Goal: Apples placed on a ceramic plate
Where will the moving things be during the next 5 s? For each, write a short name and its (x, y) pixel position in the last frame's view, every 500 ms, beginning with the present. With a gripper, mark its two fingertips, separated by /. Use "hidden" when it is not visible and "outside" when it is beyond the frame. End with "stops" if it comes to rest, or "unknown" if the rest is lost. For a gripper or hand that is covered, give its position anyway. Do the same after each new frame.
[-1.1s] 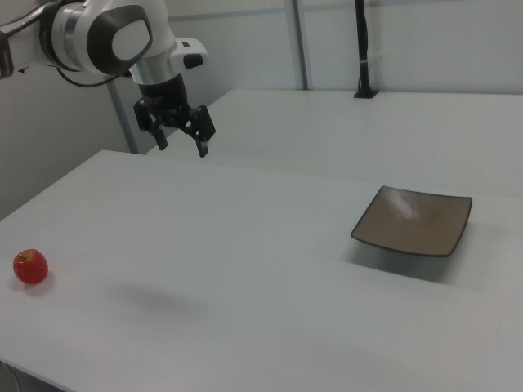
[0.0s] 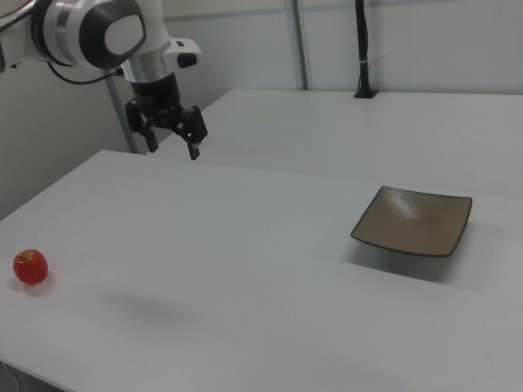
red apple: (30, 266) (30, 266) (30, 266) (30, 266) (30, 266) (30, 266) (30, 266) (30, 266) (29, 267) (70, 234) (112, 200)
gripper: (194, 157)/(157, 151) (135, 151)/(97, 146) (70, 155)/(31, 153) (28, 181)/outside (36, 218)/outside (40, 245)/(4, 249) (43, 257)/(7, 264) (46, 270)/(12, 278) (44, 272)/(17, 278) (68, 249)/(41, 254) (97, 197)/(70, 199)

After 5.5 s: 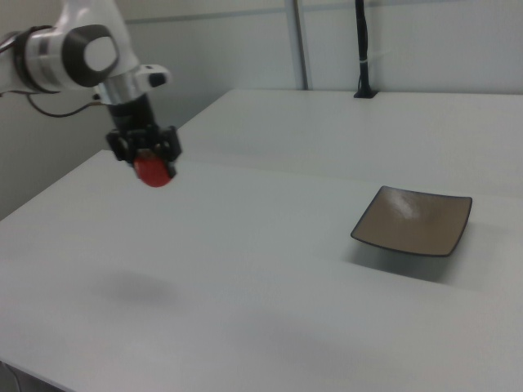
red apple: (153, 167) (243, 174) (308, 187) (371, 201) (386, 209) (401, 218) (413, 225) stops
gripper: (171, 176)/(143, 177) (265, 183)/(234, 184) (343, 188)/(314, 189) (389, 208)/(361, 209) (410, 215)/(382, 215) (424, 220)/(392, 219) (426, 219)/(389, 217) (399, 179)/(361, 177) (285, 147)/(251, 138) (187, 145)/(154, 137) (179, 149)/(143, 142)

